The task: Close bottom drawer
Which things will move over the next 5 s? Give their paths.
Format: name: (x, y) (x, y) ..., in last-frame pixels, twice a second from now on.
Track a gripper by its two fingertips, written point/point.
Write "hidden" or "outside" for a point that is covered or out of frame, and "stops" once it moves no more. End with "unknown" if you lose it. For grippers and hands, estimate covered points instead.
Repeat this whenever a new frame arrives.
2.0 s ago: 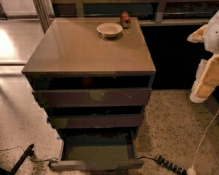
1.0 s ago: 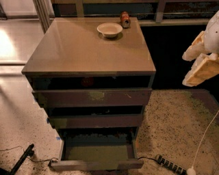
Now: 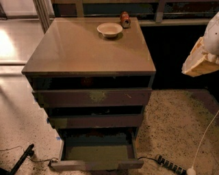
robot gripper with yellow fingers: (183, 68)/(183, 72) (177, 82)/(177, 86) (166, 108)/(166, 112) (160, 131)/(161, 134) (158, 141)/(159, 144) (157, 144)/(158, 147) (153, 147)/(154, 150) (151, 150)/(153, 152) (150, 152)/(151, 155) (148, 157)/(150, 160) (147, 162)/(148, 165)

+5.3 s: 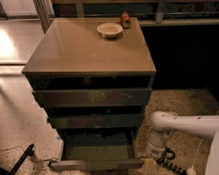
robot gripper with yellow fingers: (145, 165)/(147, 168) (145, 172)/(147, 173) (144, 174)/(146, 174) (144, 174)/(145, 174) (142, 174)/(144, 174) (141, 174)/(143, 174) (140, 174)/(142, 174) (140, 174)/(141, 174) (137, 174)/(139, 174) (136, 174)/(137, 174) outside

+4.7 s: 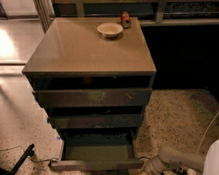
gray bottom drawer: (98, 150) (98, 150) (98, 150) (98, 150) (98, 150) (98, 150) (98, 149) (98, 147) (98, 147) (98, 145) (98, 144)
robot gripper with yellow fingers: (136, 174)/(137, 174) outside outside outside outside outside (122, 174)/(123, 174) (119, 169)/(119, 171) (118, 169)/(119, 171) (114, 164)/(114, 166) (111, 161)/(111, 163)

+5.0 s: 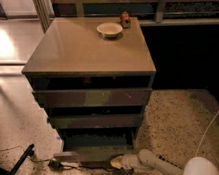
gray bottom drawer: (98, 144) (98, 142) (98, 138) (98, 137) (98, 137) (98, 137) (98, 136) (98, 135) (98, 134) (98, 133) (99, 132)
robot gripper with yellow fingers: (111, 161)/(111, 163) (110, 159)/(110, 161) (108, 158)/(109, 160) (107, 156)/(107, 158) (105, 153)/(105, 155) (103, 150)/(102, 152) (101, 148)/(101, 149) (103, 145)/(102, 146) (103, 144)/(102, 146) (101, 140)/(100, 142) (101, 137)/(100, 139)

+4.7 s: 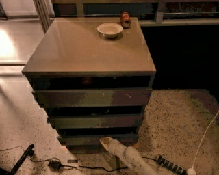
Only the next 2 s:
robot gripper with yellow fingers: (101, 138)/(100, 140) (101, 137)/(100, 138) (102, 135)/(101, 136) (111, 141)/(110, 143) (122, 149)/(121, 151)

